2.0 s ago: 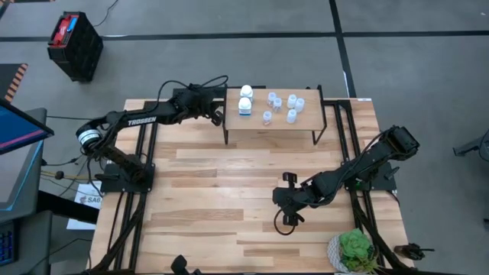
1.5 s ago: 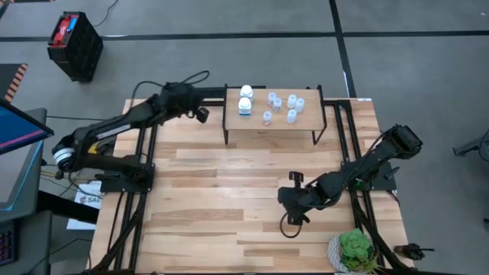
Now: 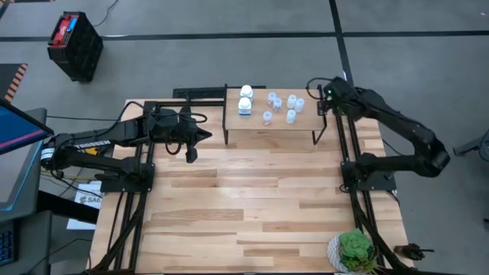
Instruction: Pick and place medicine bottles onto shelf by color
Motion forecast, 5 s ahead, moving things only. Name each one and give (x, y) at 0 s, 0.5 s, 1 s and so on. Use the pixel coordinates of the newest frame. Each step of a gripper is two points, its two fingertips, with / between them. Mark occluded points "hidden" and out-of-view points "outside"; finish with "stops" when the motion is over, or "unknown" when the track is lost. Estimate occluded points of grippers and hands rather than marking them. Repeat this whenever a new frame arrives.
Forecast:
wooden shelf with black frame: (274, 112) (268, 111) (261, 111) (248, 111) (238, 111) stops
robot's left gripper: (212, 134)/(212, 134) (211, 134)/(211, 134) (211, 135)/(211, 135) (210, 136)/(210, 136) (210, 136)/(210, 136) (220, 161)/(220, 161) (239, 157)/(240, 157) (242, 143)/(246, 149) (227, 149)/(230, 155) (183, 127)/(183, 127) (178, 118)/(178, 118)
robot's right gripper: (337, 105)/(337, 105) (323, 108)/(323, 108) (311, 108)/(311, 108) (298, 106)/(298, 106) (289, 107)/(289, 107) (304, 97)/(305, 96) (315, 100)/(315, 99) (316, 107)/(317, 107) (307, 131)/(307, 131) (296, 129)/(297, 128) (300, 118)/(300, 118)

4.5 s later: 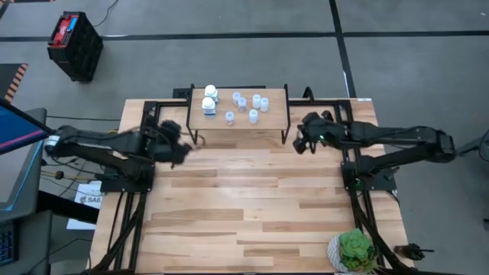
wooden shelf with black frame: (238, 111) (238, 111) (238, 111) (238, 112) (238, 114) (238, 117) (238, 122) (238, 128) (240, 135) (240, 144) (241, 154)
robot's left gripper: (179, 125)/(180, 125) (178, 117)/(178, 117) (183, 117)/(183, 117) (186, 123)/(186, 123) (188, 127)/(188, 127) (189, 131)/(189, 131) (186, 136)/(186, 136) (185, 143)/(185, 143) (188, 152)/(188, 152) (188, 163)/(188, 163) (187, 173)/(187, 173)
robot's right gripper: (297, 127)/(297, 127) (299, 118)/(299, 118) (294, 120)/(294, 120) (286, 122)/(286, 122) (288, 129)/(288, 129) (287, 136)/(287, 136) (287, 144)/(287, 144) (287, 153)/(287, 153) (291, 161)/(291, 161) (293, 171)/(293, 171) (295, 179)/(295, 179)

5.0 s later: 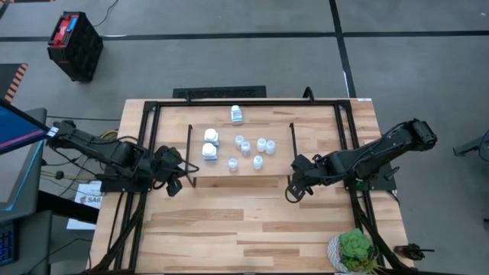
robot's left gripper: (187, 173)/(187, 173) (182, 171)/(182, 171) (170, 163)/(170, 163) (163, 109)/(163, 109) (199, 73)/(199, 73) (218, 67)/(218, 67) (224, 73)/(225, 73) (223, 86)/(228, 89) (232, 100)/(237, 101) (234, 107)/(242, 108) (226, 112)/(236, 113)
robot's right gripper: (295, 179)/(295, 179) (296, 180)/(296, 180) (308, 174)/(308, 174) (319, 134)/(319, 134) (301, 89)/(301, 88) (279, 79)/(280, 79) (254, 85)/(254, 84) (246, 96)/(248, 95) (260, 89)/(263, 88) (273, 76)/(276, 74) (281, 73)/(283, 71)

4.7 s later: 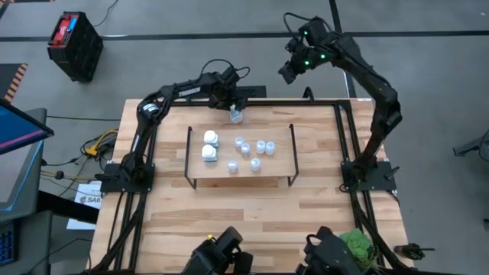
white medicine bottle with blue label: (236, 114) (228, 116) (221, 116) (227, 99) (227, 85) (219, 98) (202, 123) (190, 150) (192, 181) (201, 202) (208, 213)
robot's left gripper: (231, 110)/(241, 110) (221, 112)/(231, 114) (218, 120)/(227, 122) (225, 96)/(233, 99) (234, 73)/(237, 80) (225, 99)/(221, 106) (213, 111)/(205, 122) (200, 148)/(190, 157) (199, 180)/(190, 190) (209, 197)/(204, 210) (215, 206)/(213, 219)
robot's right gripper: (277, 74)/(279, 72) (283, 73)/(285, 71) (285, 75)/(287, 73) (286, 77)/(288, 74) (284, 71)/(286, 69) (279, 75)/(281, 72) (279, 77)/(281, 74) (284, 91)/(285, 87) (287, 136)/(287, 130) (286, 159)/(287, 153) (289, 181)/(291, 177)

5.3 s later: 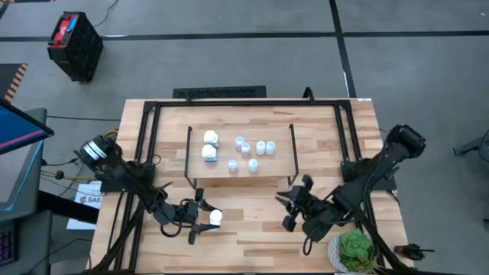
white medicine bottle with blue label: (215, 219) (226, 219) (230, 216) (232, 214) stops
robot's left gripper: (222, 213)/(220, 225) (231, 212)/(232, 224) (234, 208)/(236, 220) (236, 208)/(238, 220) (238, 205)/(239, 219) (240, 203)/(241, 220) (239, 205)/(241, 222) (220, 208)/(223, 222) (220, 212)/(222, 222) (226, 220)/(226, 228) (217, 204)/(219, 211)
robot's right gripper: (276, 195)/(278, 191) (265, 209)/(267, 205) (257, 213)/(259, 208) (246, 215)/(248, 211) (244, 210)/(245, 205) (244, 211)/(246, 207) (245, 211)/(246, 207) (245, 214)/(247, 209) (246, 221)/(247, 217) (240, 217)/(241, 213) (237, 224)/(237, 219)

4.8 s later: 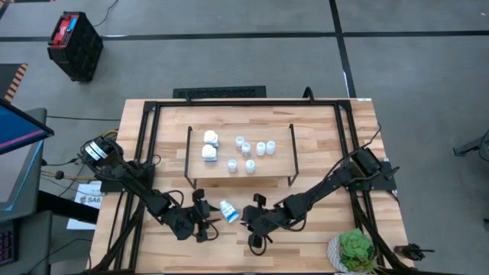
white medicine bottle with blue label: (229, 212) (229, 212) (228, 212) (231, 214) (232, 215) (232, 217) (233, 219) (235, 221) (234, 220) (227, 221) (222, 222)
robot's left gripper: (221, 212)/(222, 219) (217, 202)/(219, 208) (219, 205)/(220, 211) (222, 215)/(222, 221) (222, 209)/(222, 215) (223, 213)/(222, 219) (225, 217)/(224, 224) (231, 219)/(230, 226) (233, 220)/(232, 226) (232, 220)/(231, 226) (208, 222)/(208, 228)

